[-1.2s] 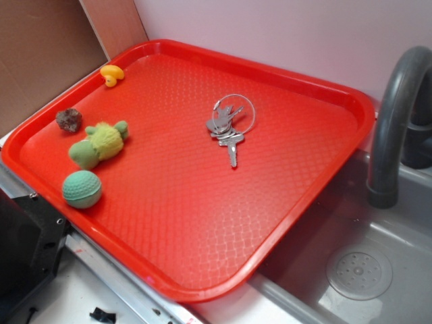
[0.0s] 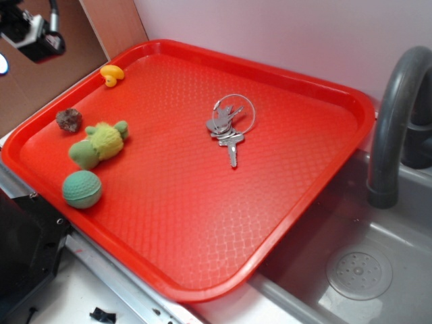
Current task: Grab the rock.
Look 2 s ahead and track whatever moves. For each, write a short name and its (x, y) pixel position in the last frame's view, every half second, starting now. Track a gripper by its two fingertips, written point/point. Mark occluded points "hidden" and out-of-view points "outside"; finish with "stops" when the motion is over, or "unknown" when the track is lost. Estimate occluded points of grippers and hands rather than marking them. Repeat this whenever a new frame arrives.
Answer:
brown rock: (69, 119) (69, 119) (69, 119) (67, 122) (68, 102)
robot's right gripper: outside/(35, 50) (22, 93)/(64, 77) (35, 124)/(77, 113) (44, 127)/(77, 120) (48, 112)/(81, 107)

